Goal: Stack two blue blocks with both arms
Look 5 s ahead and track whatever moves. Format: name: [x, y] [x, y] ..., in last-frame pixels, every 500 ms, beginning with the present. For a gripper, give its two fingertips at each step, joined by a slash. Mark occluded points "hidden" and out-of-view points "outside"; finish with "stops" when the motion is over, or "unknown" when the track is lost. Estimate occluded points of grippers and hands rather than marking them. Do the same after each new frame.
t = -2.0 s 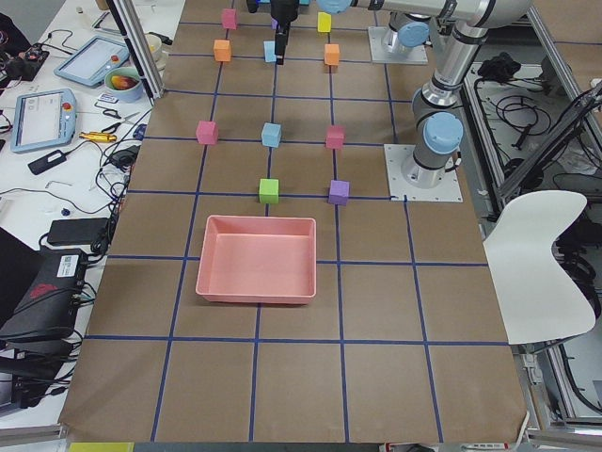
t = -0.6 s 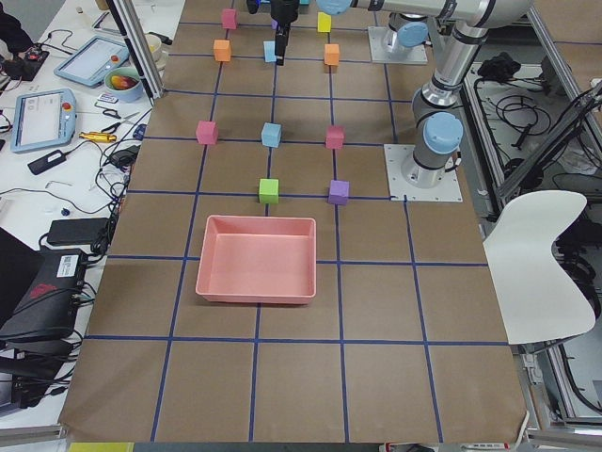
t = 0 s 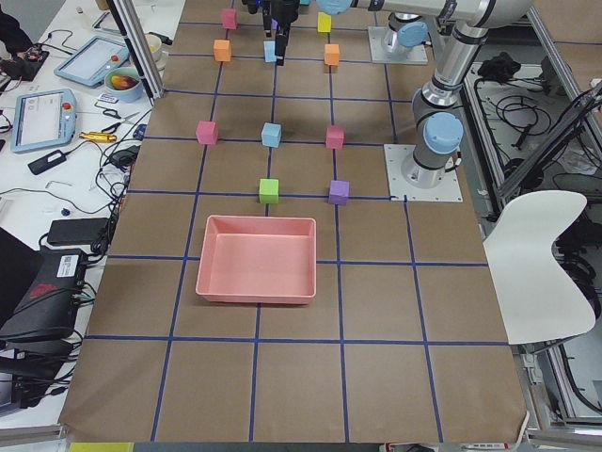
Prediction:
light blue block: [271, 51] [271, 51] [271, 51] [263, 50] [247, 48] [238, 55] [237, 70] [236, 86] stops
light blue block: [271, 135] [271, 135] [271, 135] [271, 135] [271, 135] [271, 135] [271, 135] [271, 135] [270, 134] [269, 133] [262, 122]
left gripper: [268, 36]/[274, 31] [267, 48]/[273, 43] [267, 53]/[273, 48] [259, 53]/[265, 48] [241, 50]/[247, 45] [232, 57]/[238, 52] [231, 72]/[237, 67] [230, 88]/[236, 82] [230, 67]/[236, 60] [230, 42]/[237, 36] [230, 27]/[237, 21]
right gripper: [279, 65]/[282, 56] [279, 66]/[282, 57] [279, 66]/[282, 58] [276, 76]/[279, 68] [268, 97]/[272, 88] [265, 114]/[269, 105] [267, 126]/[270, 116] [268, 138]/[271, 128] [267, 138]/[270, 129] [266, 138]/[269, 129] [260, 127]/[262, 118]

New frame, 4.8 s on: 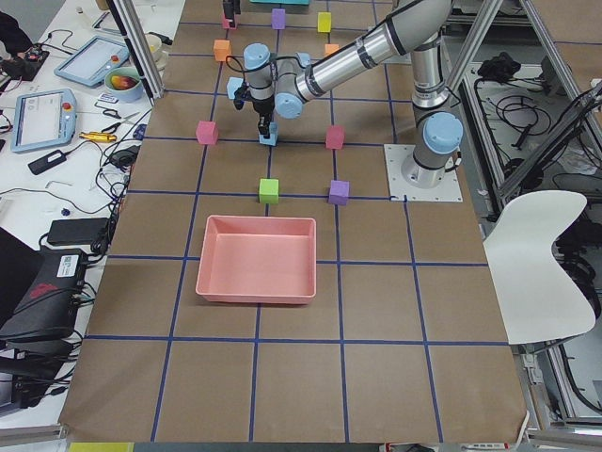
light blue block: [268, 133] [253, 104] [242, 86] [234, 76] stops
right gripper: [265, 137]/[268, 129] [251, 109]/[253, 100] [241, 91]/[242, 82] [232, 80]/[234, 72] [232, 80]/[234, 71] [233, 80]/[234, 71] [233, 81]/[235, 71] [234, 82]/[235, 72] [235, 82]/[236, 72] [237, 82]/[238, 71] [241, 80]/[241, 69]

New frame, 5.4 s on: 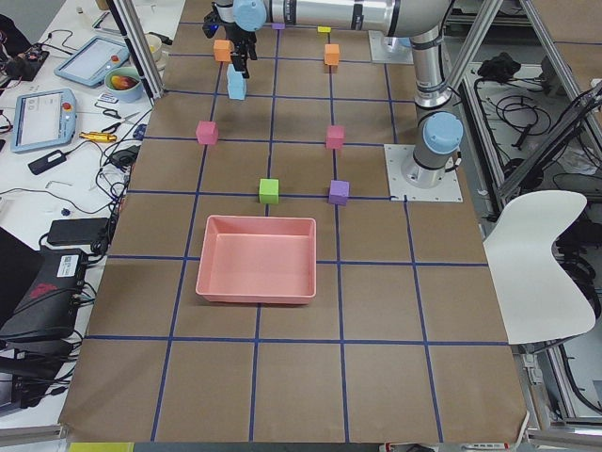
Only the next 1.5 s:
right gripper: [245, 78]/[244, 68] [261, 68]/[261, 59] [272, 61]/[274, 53] [270, 61]/[273, 53]

